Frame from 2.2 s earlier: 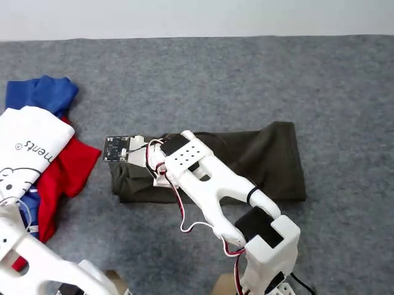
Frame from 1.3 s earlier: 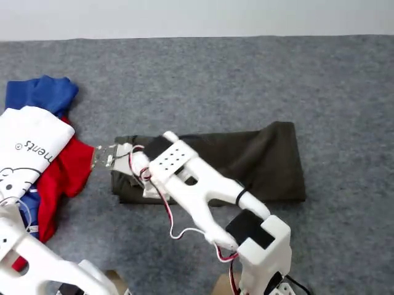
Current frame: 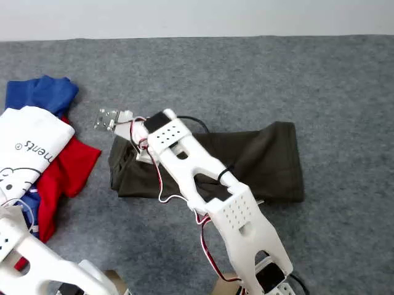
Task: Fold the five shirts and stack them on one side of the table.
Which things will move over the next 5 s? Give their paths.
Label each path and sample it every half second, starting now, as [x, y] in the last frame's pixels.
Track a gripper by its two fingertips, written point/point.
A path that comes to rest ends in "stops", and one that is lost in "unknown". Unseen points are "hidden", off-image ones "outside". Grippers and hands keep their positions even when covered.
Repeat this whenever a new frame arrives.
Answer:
right gripper: [146, 155]/[148, 151] [147, 136]/[149, 132] [147, 145]/[151, 136] [150, 149]/[155, 137] [152, 142]/[158, 132] [146, 145]/[151, 135] [147, 141]/[151, 132] [150, 137]/[153, 129] [147, 141]/[150, 132] [153, 134]/[156, 126] [156, 144]/[159, 136]

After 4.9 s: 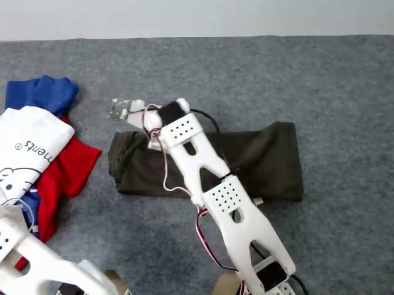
dark olive shirt: [207, 163] [207, 163] [207, 163] [207, 163] [207, 163] [207, 163] [207, 163] [207, 163] [208, 163] [209, 162] [233, 163]
left gripper: [14, 218]/[18, 214] [14, 218]/[18, 214] [12, 211]/[17, 208] [10, 203]/[15, 200] [36, 187]/[42, 186] [52, 183]/[58, 183] stops
right gripper: [157, 146]/[160, 138] [152, 138]/[155, 130] [173, 123]/[179, 115] [201, 105]/[209, 99] [249, 131]/[266, 128] [266, 150]/[290, 148] [271, 160]/[297, 160] [272, 160]/[298, 160] [278, 162]/[287, 162] [282, 154]/[288, 154] [313, 156]/[318, 158]

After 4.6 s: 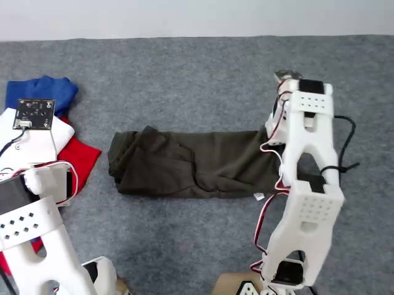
dark olive shirt: [209, 162] [239, 163] [235, 162] [223, 161] [209, 161] [200, 160] [196, 160] stops
right gripper: [283, 152]/[289, 152] [320, 157]/[325, 159] [294, 152]/[299, 152] [251, 143]/[257, 141] [195, 155]/[199, 151] [178, 156]/[182, 152] [162, 153]/[167, 148] [157, 152]/[165, 145] [169, 158]/[182, 148] [190, 175]/[204, 164] [167, 196]/[181, 183]

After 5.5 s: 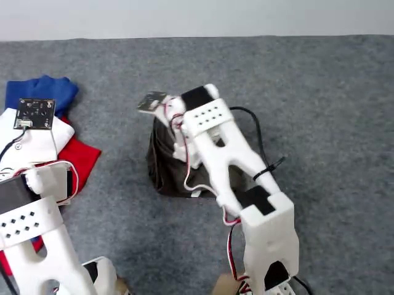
left gripper: [55, 184]/[61, 184] [55, 184]/[61, 184] [55, 184]/[61, 184] [55, 184]/[61, 184] [55, 184]/[61, 184] [46, 187]/[52, 186] [34, 192]/[40, 191] [34, 192]/[40, 191] [34, 192]/[40, 191] [34, 192]/[40, 191] [39, 189]/[45, 188]
right gripper: [190, 169]/[204, 158] [172, 177]/[185, 164] [158, 179]/[170, 166] [158, 190]/[169, 176] [165, 182]/[176, 168] [230, 162]/[247, 154] [234, 177]/[249, 172] [226, 206]/[239, 202] [223, 188]/[238, 184] [220, 180]/[236, 175] [225, 156]/[242, 152]

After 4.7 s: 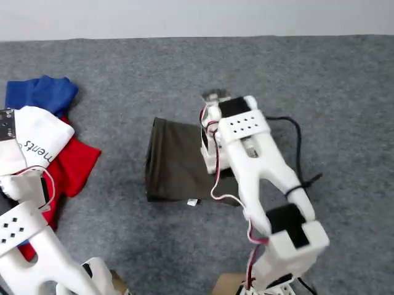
dark olive shirt: [196, 162] [196, 162] [197, 161] [197, 161] [197, 161] [197, 161] [197, 161] [197, 161] [197, 161] [199, 160] [209, 156]
left gripper: [34, 192]/[40, 191] [42, 187]/[48, 186] [48, 186]/[54, 185] [49, 186]/[55, 186] stops
right gripper: [219, 178]/[236, 173] [229, 142]/[247, 138] [229, 142]/[246, 139] [228, 144]/[245, 140] [224, 148]/[243, 145] [217, 158]/[238, 158] [209, 167]/[233, 171] [204, 170]/[230, 177] [204, 168]/[230, 175] [213, 168]/[227, 172] [233, 165]/[239, 164]

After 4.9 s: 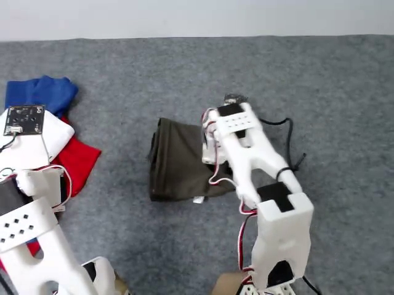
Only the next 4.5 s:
dark olive shirt: [202, 159] [238, 146] [247, 141] [247, 141] [247, 141] [247, 141] [247, 141] [247, 141] [257, 138] [272, 135]
right gripper: [224, 170]/[231, 170] [269, 144]/[274, 140] [272, 137]/[278, 132] [257, 137]/[273, 135] [244, 136]/[269, 138] [242, 138]/[270, 152] [242, 142]/[275, 163] [249, 142]/[268, 155] [264, 132]/[271, 136] [278, 117]/[284, 118]

